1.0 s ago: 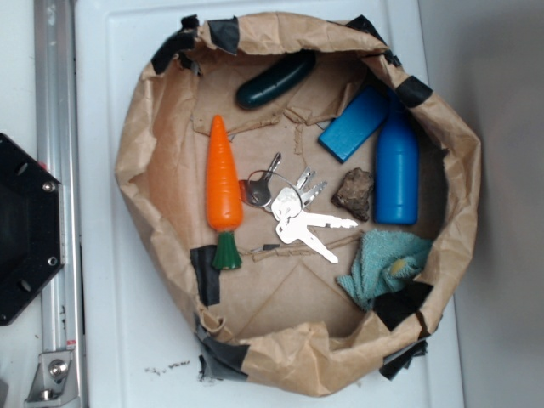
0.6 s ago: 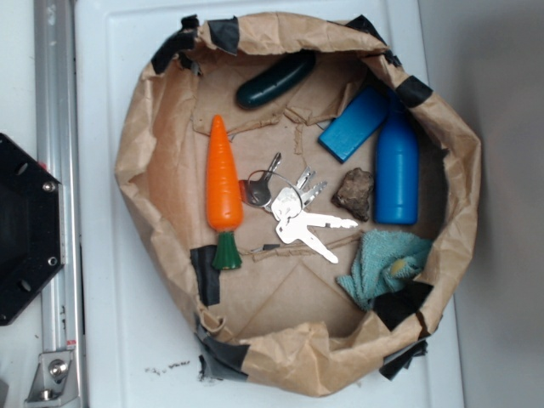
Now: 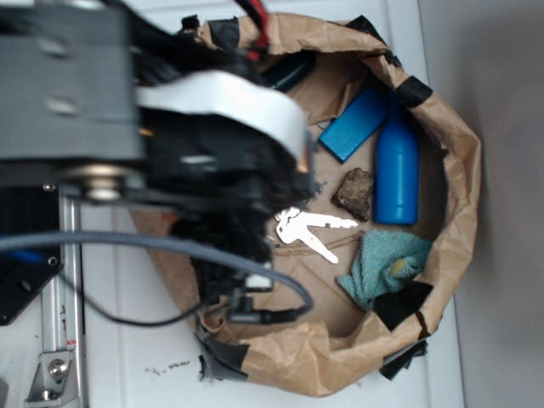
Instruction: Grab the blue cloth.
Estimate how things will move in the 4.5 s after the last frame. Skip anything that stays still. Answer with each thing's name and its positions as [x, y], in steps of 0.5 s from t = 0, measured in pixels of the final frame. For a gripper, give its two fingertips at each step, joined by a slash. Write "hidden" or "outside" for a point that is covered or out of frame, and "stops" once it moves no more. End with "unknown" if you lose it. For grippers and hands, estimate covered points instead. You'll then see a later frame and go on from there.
light blue cloth: [385, 268] [389, 272] [398, 280] [396, 274] [395, 269] [396, 267] [398, 267] [402, 275] [404, 275] [405, 271]
blue plastic bottle: [396, 161] [396, 161] [400, 165] [396, 164] [392, 163] [388, 162] [385, 161] [391, 164] [389, 164] [386, 162]
black robot gripper: [259, 153]/[255, 221] [355, 180]/[349, 251] [382, 207]/[374, 274] [368, 207]/[364, 274] [354, 208]/[354, 274] [356, 207]/[355, 271] [367, 206]/[364, 265] [392, 218]/[374, 272] [395, 221]/[377, 272] [391, 217]/[377, 263]

